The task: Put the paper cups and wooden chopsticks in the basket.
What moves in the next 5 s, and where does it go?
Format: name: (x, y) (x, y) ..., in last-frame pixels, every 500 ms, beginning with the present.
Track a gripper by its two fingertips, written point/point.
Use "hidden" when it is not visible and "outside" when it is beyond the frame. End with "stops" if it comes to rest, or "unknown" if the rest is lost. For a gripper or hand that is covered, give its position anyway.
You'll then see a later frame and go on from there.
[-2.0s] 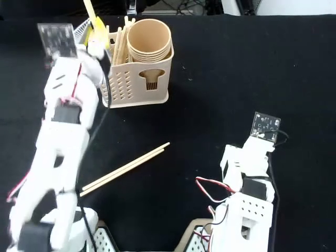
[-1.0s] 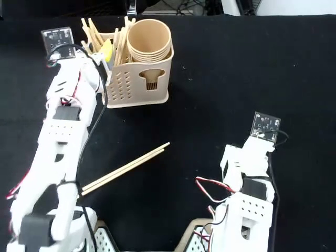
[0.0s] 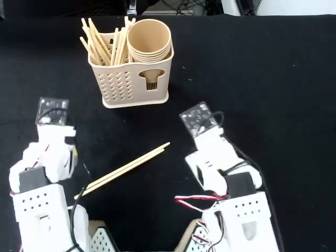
wooden chopstick: (126, 166) (126, 166) (126, 166) (124, 165) (124, 158) (127, 142) (129, 129) (129, 128) (129, 128) (126, 130) (123, 129)
wooden chopstick: (120, 174) (120, 174) (120, 174) (119, 172) (124, 166) (136, 155) (145, 144) (143, 140) (143, 141) (141, 141) (137, 139)
left gripper: (57, 150)/(72, 147) (56, 168)/(69, 166) stops
right gripper: (198, 147)/(204, 144) (149, 155)/(159, 144) (135, 169)/(138, 154) (134, 165)/(135, 156) (137, 160)/(137, 154) (143, 153)/(145, 146) (148, 146)/(152, 138) (136, 141)/(144, 130) (128, 139)/(136, 128) (127, 137)/(132, 130) (126, 133)/(129, 130)

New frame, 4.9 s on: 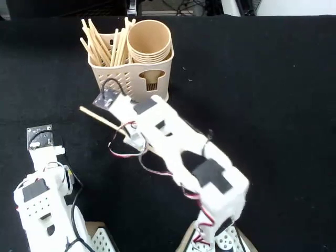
wooden chopstick: (123, 132) (121, 117) (102, 79) (104, 61) (106, 43) (107, 37) (105, 49) (103, 61) (102, 68) stops
wooden chopstick: (138, 142) (135, 127) (122, 94) (118, 75) (113, 55) (110, 47) (107, 55) (105, 62) (103, 67) stops
left gripper: (55, 168)/(69, 166) (55, 168)/(69, 166) (55, 168)/(69, 166) (55, 168)/(69, 166) (55, 168)/(68, 166) (55, 168)/(67, 166) (55, 168)/(64, 166) (55, 168)/(62, 167) (57, 168)/(62, 168) (63, 169)/(68, 169) (80, 168)/(85, 169)
right gripper: (127, 137)/(129, 133) (125, 121)/(128, 118) (119, 94)/(123, 91) (113, 66)/(117, 63) (106, 38)/(110, 36) (112, 31)/(118, 28) (137, 55)/(147, 51) (162, 79)/(176, 74) (182, 107)/(198, 103) (194, 140)/(209, 140) (197, 155)/(211, 153)

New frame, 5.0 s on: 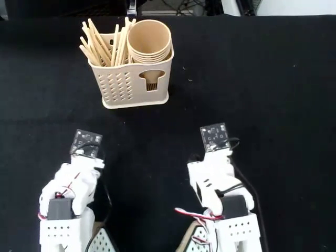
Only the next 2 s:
right gripper: (197, 155)/(211, 153) (211, 161)/(222, 160) (219, 161)/(228, 162) (223, 161)/(230, 162) (223, 161)/(230, 162)

